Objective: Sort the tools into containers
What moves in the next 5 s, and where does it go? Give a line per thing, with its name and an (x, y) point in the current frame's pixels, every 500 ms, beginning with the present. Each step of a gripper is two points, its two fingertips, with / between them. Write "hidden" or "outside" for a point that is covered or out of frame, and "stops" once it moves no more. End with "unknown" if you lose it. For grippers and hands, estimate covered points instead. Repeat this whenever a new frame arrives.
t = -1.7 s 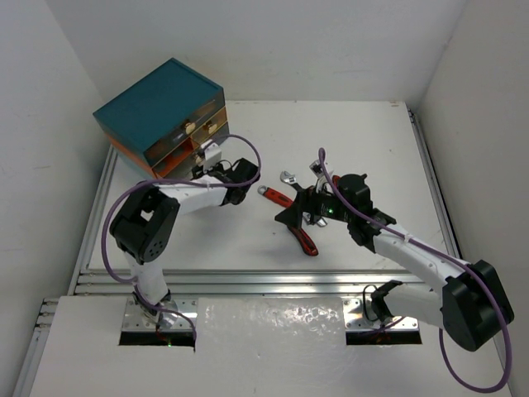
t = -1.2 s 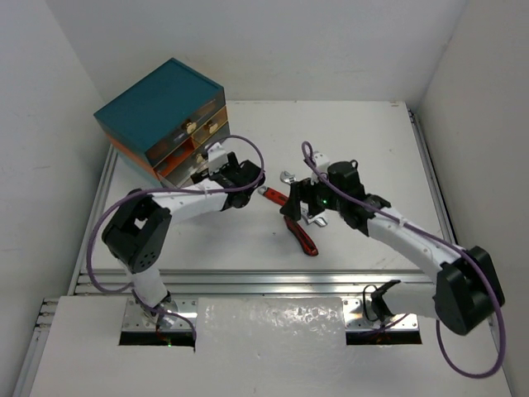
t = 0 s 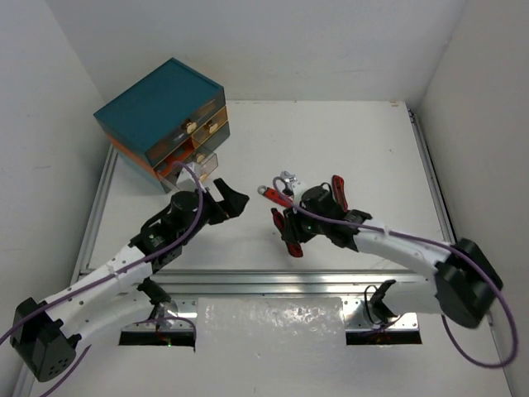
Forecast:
red and black utility knife: (287, 232) (263, 219) (239, 205) (194, 160) (181, 161) (186, 168) stops
red and black utility knife: (340, 196) (340, 196) (340, 196) (340, 196) (340, 196) (340, 196) (340, 196) (335, 197) (328, 199) (276, 203) (265, 184)
robot's left gripper: (225, 204)/(247, 197) (254, 206)/(262, 206) (243, 190)/(245, 189) (180, 126)/(183, 125) (163, 131)/(166, 130) (161, 143)/(175, 140) (158, 141)/(189, 132) (166, 172)/(196, 168) (210, 177)/(232, 173) (262, 180)/(276, 175) (266, 170)/(269, 169)
robot's right gripper: (284, 236)/(289, 233) (257, 233)/(261, 228) (253, 231)/(272, 216) (285, 220)/(310, 205) (284, 226)/(307, 209) (283, 230)/(305, 212) (304, 210)/(330, 203) (330, 198)/(350, 197) (324, 198)/(331, 197) (271, 201)/(276, 197) (262, 205)/(281, 189)

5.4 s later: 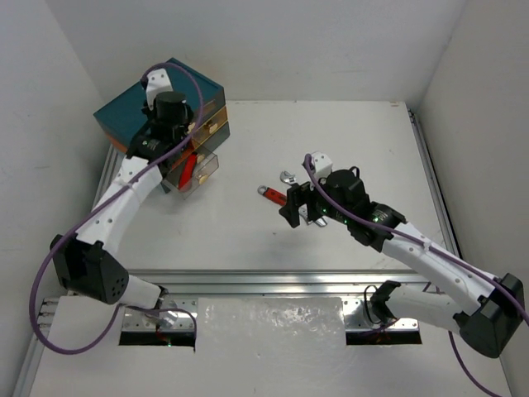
red and black utility knife: (188, 170) (188, 170) (189, 170) (179, 160) (175, 154) hidden hidden hidden hidden hidden hidden
red and black utility knife: hidden hidden (182, 170) (171, 162) (168, 157) hidden hidden hidden hidden hidden hidden
small clear drawer: (192, 172) (192, 172) (192, 172) (178, 162) (173, 157) stops
robot's left gripper: (165, 121)/(169, 119) (166, 136)/(170, 135) (169, 155)/(188, 153) (226, 164)/(226, 164) (196, 176)/(196, 176) (182, 169)/(182, 169) (182, 159)/(182, 159) (192, 153)/(205, 157) (197, 159)/(213, 169) (196, 154)/(207, 162) (196, 152)/(203, 157)
robot's right gripper: (280, 210)/(304, 196) (283, 215)/(307, 200) (283, 216)/(306, 201) (283, 217)/(306, 201) (286, 219)/(309, 204) (283, 220)/(306, 205) (280, 221)/(302, 205) (278, 220)/(301, 208) (282, 223)/(304, 211) (280, 224)/(301, 212) (277, 224)/(298, 212)

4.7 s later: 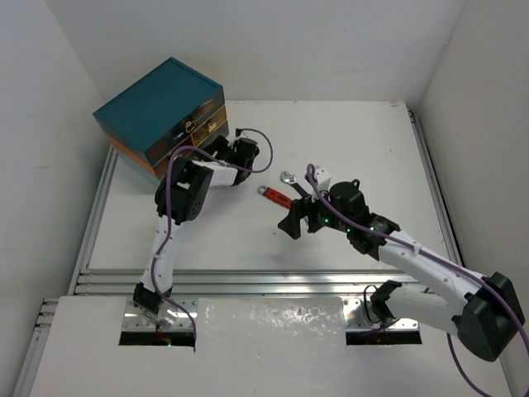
red-handled adjustable wrench: (293, 207) (293, 207) (293, 207) (293, 207) (293, 207) (293, 207) (293, 208) (293, 212) (293, 215) (271, 198) (242, 171)
wide clear drawer: (190, 153) (190, 153) (192, 154) (202, 159) (210, 165) stops
robot's left gripper: (197, 153)/(206, 160) (197, 152)/(204, 157) (199, 153)/(202, 155) (223, 168)/(226, 170) (235, 176)/(250, 183) (237, 147)/(266, 146) (190, 166)/(223, 164) (187, 199)/(218, 201) (177, 196)/(208, 196) (169, 195)/(201, 192) (160, 194)/(192, 189)
robot's right gripper: (279, 224)/(299, 212) (277, 225)/(297, 212) (276, 225)/(296, 212) (278, 223)/(298, 210) (284, 223)/(305, 211) (293, 203)/(313, 190) (298, 212)/(308, 203) (296, 214)/(302, 207) (296, 217)/(299, 215) (283, 206)/(287, 205) (236, 168)/(239, 169)

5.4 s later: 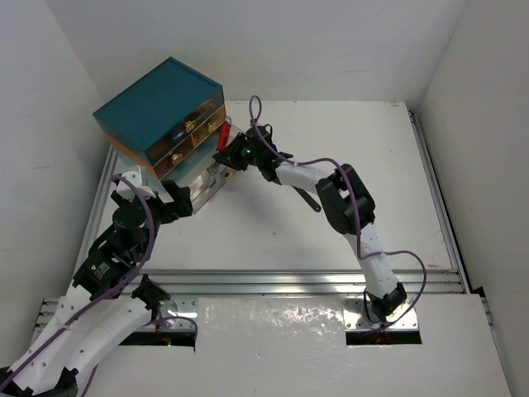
red-handled adjustable wrench: (219, 150) (210, 149) (208, 160) (206, 161) (206, 161) (206, 161) (206, 161) (206, 161) (206, 161) (202, 157) (196, 152)
black-handled adjustable wrench: (300, 191) hidden hidden (300, 191) (294, 189) (275, 184) (242, 171) (212, 173) (212, 174) (206, 170) (194, 164)
wide clear drawer: (210, 165) (210, 165) (210, 165) (210, 165) (210, 165) (210, 165) (210, 165) (210, 165) (210, 165) (205, 161) (194, 155)
robot's right gripper: (215, 156)/(218, 158) (204, 150)/(207, 152) (209, 144)/(226, 149) (288, 172)/(303, 166) (298, 189)/(302, 187) (291, 202)/(293, 202) (237, 162)/(238, 163) (212, 136)/(222, 147) (241, 168)/(241, 168) (224, 168)/(224, 168) (208, 154)/(208, 154)

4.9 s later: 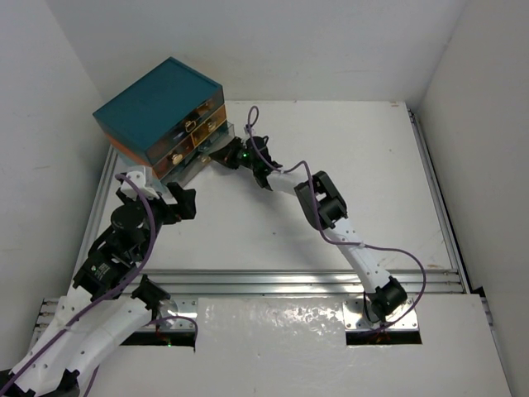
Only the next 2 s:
robot's left gripper: (163, 192)/(195, 190) (164, 192)/(195, 190) (163, 192)/(194, 189) (136, 194)/(167, 181) (122, 197)/(153, 183)
robot's right gripper: (209, 155)/(209, 155) (202, 149)/(202, 149) (213, 162)/(217, 164) (290, 148)/(318, 145) (364, 210)/(399, 208)

